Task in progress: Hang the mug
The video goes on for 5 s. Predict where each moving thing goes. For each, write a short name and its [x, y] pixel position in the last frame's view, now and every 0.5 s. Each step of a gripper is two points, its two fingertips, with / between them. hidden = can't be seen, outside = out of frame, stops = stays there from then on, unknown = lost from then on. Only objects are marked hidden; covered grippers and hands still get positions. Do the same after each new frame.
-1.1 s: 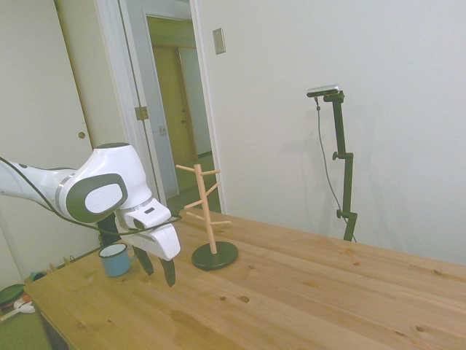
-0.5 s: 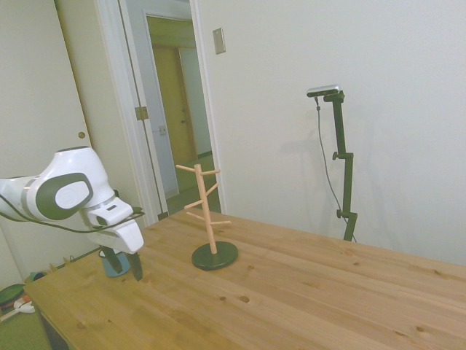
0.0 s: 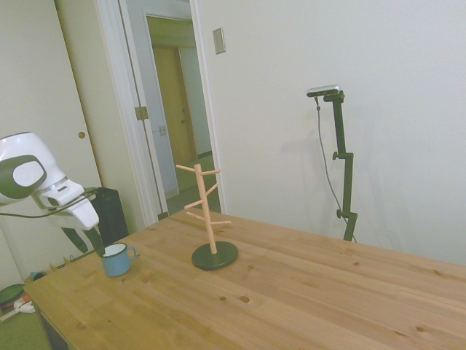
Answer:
blue enamel mug: [116, 260] [116, 260] [116, 260] [116, 260] [116, 259] [116, 258] [116, 257] [115, 258] [116, 260] [123, 258] [133, 240]
gripper: [103, 253]/[87, 250] [111, 240]/[97, 239] [109, 243]/[96, 242] [113, 247]/[100, 246] [112, 250]/[99, 249] [114, 250]/[101, 250] [113, 251]/[106, 248] [112, 252]/[108, 250] [110, 255]/[110, 255] [117, 254]/[117, 254] [126, 238]/[126, 238]

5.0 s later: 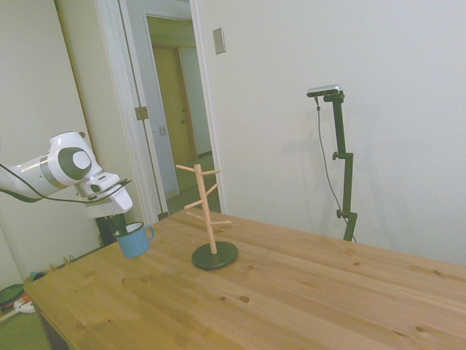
blue enamel mug: [133, 240] [130, 214] [136, 186] [149, 176] [159, 172] [159, 171] [160, 168] [165, 167] [174, 170] [177, 173] [176, 175]
gripper: [126, 238]/[126, 238] [121, 211]/[121, 211] [128, 187]/[128, 187] [139, 176]/[139, 176] [152, 172]/[152, 172] [151, 171]/[151, 171] [148, 170]/[148, 170] [156, 167]/[156, 167] [168, 169]/[168, 169] [170, 173]/[170, 173] [169, 174]/[169, 174]

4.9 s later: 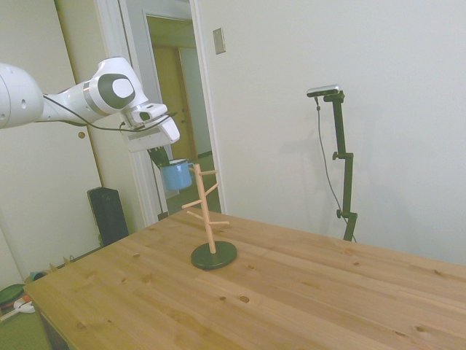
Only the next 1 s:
blue enamel mug: [176, 174] [176, 176] [192, 182]

